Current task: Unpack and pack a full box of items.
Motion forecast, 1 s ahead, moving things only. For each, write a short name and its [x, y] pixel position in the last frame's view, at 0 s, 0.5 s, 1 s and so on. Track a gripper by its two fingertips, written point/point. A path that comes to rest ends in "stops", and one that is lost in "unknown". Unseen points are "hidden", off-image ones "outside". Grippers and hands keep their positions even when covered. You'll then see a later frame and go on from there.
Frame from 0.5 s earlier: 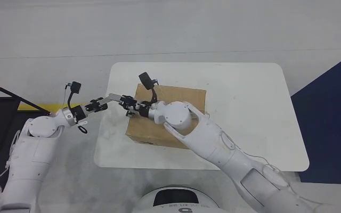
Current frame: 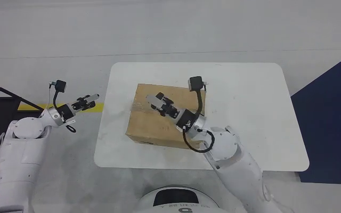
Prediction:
robot's right gripper: [146, 96]/[153, 98] [164, 99]/[167, 99] [164, 99]/[167, 99]

